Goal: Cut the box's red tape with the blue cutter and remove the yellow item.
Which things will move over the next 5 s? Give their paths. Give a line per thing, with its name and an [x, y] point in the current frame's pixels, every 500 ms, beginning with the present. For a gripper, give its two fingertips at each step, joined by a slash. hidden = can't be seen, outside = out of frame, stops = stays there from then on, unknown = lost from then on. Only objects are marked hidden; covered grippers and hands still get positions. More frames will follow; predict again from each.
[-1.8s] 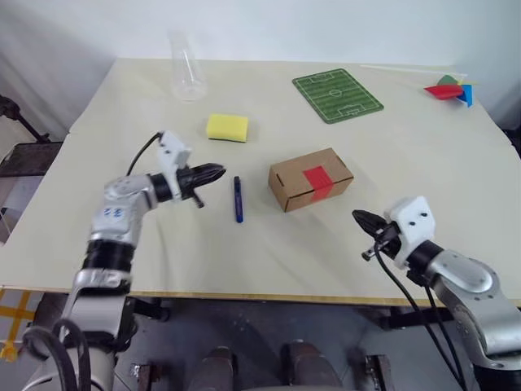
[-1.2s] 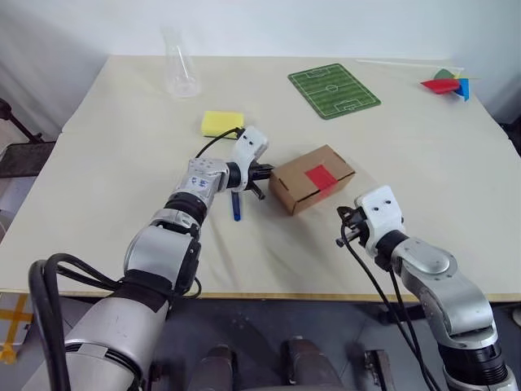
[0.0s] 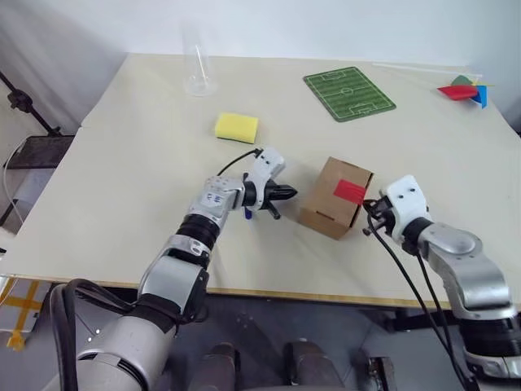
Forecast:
cardboard box with red tape: [335, 198] [328, 213] [330, 217] [332, 218] [332, 219] [339, 222] [335, 222] [341, 224] stops
blue cutter: [247, 195] [236, 198] [240, 197] [238, 197] [239, 198] [247, 198] [242, 200] [249, 200] hidden hidden hidden
yellow sponge: [237, 128] [222, 129] [228, 130] [225, 130] [226, 132] [234, 134] [228, 137] [236, 136] stops
left gripper: [296, 191]/[297, 193] [301, 217]/[301, 219] [320, 244]/[319, 247] [317, 237]/[316, 240] [186, 182]/[193, 189] [20, 242]/[43, 253] [198, 204]/[229, 213] [234, 200]/[269, 204] [236, 200]/[273, 203] [235, 200]/[267, 201] [244, 207]/[249, 208]
right gripper: [361, 204]/[362, 201] [353, 206]/[354, 203] [351, 195]/[352, 191] [360, 196]/[361, 193] [369, 202]/[381, 180] [335, 233]/[355, 187] [358, 255]/[379, 208] [365, 259]/[388, 211] [365, 242]/[390, 194] [364, 237]/[390, 190] [361, 232]/[386, 186]

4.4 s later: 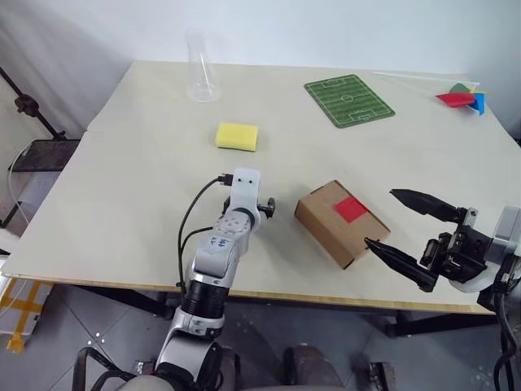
blue cutter: hidden hidden [231, 231] [282, 270] [303, 279] [304, 279] [303, 277] [286, 253] [299, 239] [305, 236] [305, 236]
left gripper: [232, 200]/[271, 200] [247, 202]/[252, 203] [232, 225]/[233, 229] [279, 267]/[278, 272] [298, 277]/[296, 282] [300, 276]/[298, 281] [300, 276]/[298, 280] [283, 250]/[281, 257] [293, 234]/[291, 243] [300, 232]/[298, 240] [301, 232]/[299, 241]
right gripper: [364, 239]/[390, 191] [362, 231]/[388, 184] [354, 237]/[377, 194] [328, 283]/[336, 264] [325, 284]/[326, 279] [316, 280]/[317, 276] [305, 277]/[307, 273] [324, 281]/[333, 260] [310, 249]/[321, 239] [301, 239]/[309, 234] [300, 238]/[306, 234]

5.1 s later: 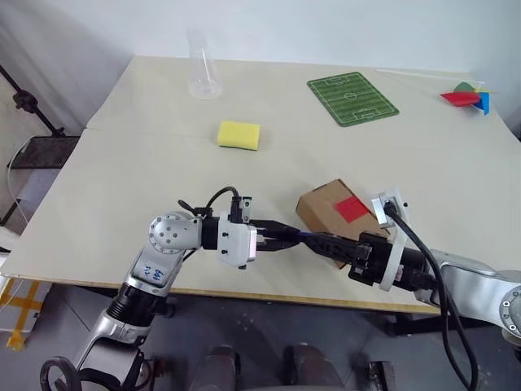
blue cutter: [304, 236] [298, 235] [346, 187] [387, 179] [420, 177] [400, 170] [389, 182] [385, 187] [385, 189] stops
left gripper: [301, 232]/[300, 241] [276, 215]/[276, 244] [218, 160]/[219, 165] [284, 185]/[284, 188] [322, 195]/[322, 199] [322, 191]/[322, 195] [332, 194]/[332, 197] [334, 196]/[334, 200] stops
right gripper: [300, 238]/[306, 234] [307, 238]/[313, 233] [360, 197]/[366, 192] [394, 187]/[399, 183] [421, 184]/[426, 178] [393, 175]/[397, 167] [380, 186]/[385, 178] [376, 190]/[382, 184] [377, 191]/[382, 186] stops

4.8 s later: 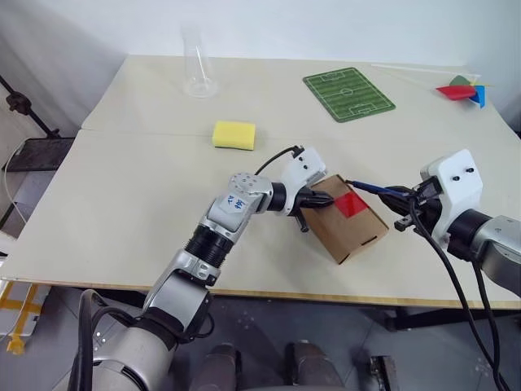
blue cutter: [384, 191] [383, 195] [389, 195] [394, 193] [392, 204] [391, 205] [388, 201] [390, 197] [392, 196] [389, 201] [390, 203]
yellow sponge: [234, 135] [233, 136] [232, 143] [230, 147] stops
right gripper: [378, 194]/[383, 188] [375, 198]/[381, 192] [383, 198]/[388, 191] [389, 197]/[395, 191] [387, 208]/[393, 201] [387, 209]/[392, 203] [385, 205]/[390, 199] [386, 202]/[391, 195] [388, 201]/[394, 194] [386, 206]/[392, 198] [387, 208]/[392, 200]

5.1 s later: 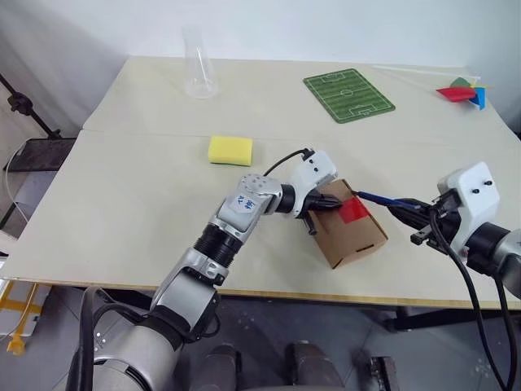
cardboard box with red tape: [344, 224] [344, 225] [347, 233] [350, 238] [353, 239] [355, 241] [356, 241] [356, 241] [356, 241] [357, 240] [353, 237]
blue cutter: [390, 203] [391, 206] [398, 214] [412, 228] [416, 220] [406, 213] [406, 218] [408, 225] [419, 240] [431, 229] [493, 215]
yellow sponge: [230, 151] [230, 152] [235, 157] [239, 160] [242, 160] [243, 161] [243, 161] [243, 161] [243, 161] [243, 161] [241, 157]
left gripper: [343, 203]/[343, 206] [343, 204]/[343, 207] [345, 212]/[345, 216] [349, 218]/[349, 221] [351, 220]/[351, 224] [354, 221]/[354, 225] [355, 222]/[355, 225] [355, 222]/[355, 225] [355, 222]/[355, 225] [355, 221]/[355, 224] [326, 188]/[326, 190]
right gripper: [387, 208]/[392, 200] [387, 211]/[392, 204] [393, 223]/[401, 215] [414, 238]/[421, 230] [420, 233]/[428, 224] [408, 226]/[415, 217] [408, 231]/[415, 222] [410, 237]/[417, 228] [421, 252]/[429, 242] [436, 241]/[444, 232] [492, 231]/[501, 224]

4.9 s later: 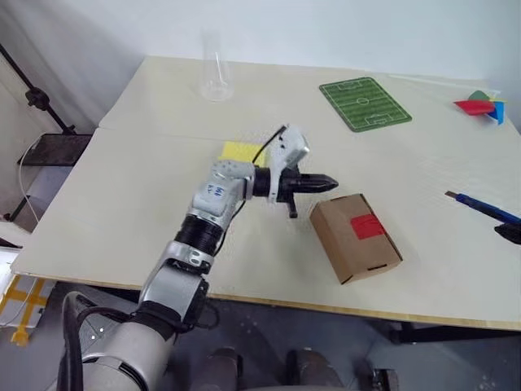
cardboard box with red tape: [355, 238] [347, 233] [346, 232] [329, 231] [303, 232] [288, 234] [288, 234] [287, 234] [289, 234] stops
blue cutter: [494, 212] [488, 229] hidden [455, 237] stops
yellow sponge: [243, 156] [234, 157] [234, 157] [230, 158] stops
left gripper: [338, 182]/[338, 185] [280, 209]/[280, 212] [293, 224]/[293, 227] [292, 236]/[292, 238] [274, 241]/[274, 243] [261, 239]/[261, 242] [286, 209]/[286, 213] [294, 212]/[294, 215] stops
right gripper: [494, 228]/[502, 220] [484, 242]/[497, 239] [432, 227]/[438, 224] [372, 229]/[374, 226] [329, 236]/[331, 233] [314, 240]/[317, 237] [308, 219]/[327, 208] [312, 220]/[338, 210] [324, 223]/[342, 205] [318, 238]/[332, 217] [326, 234]/[330, 228]

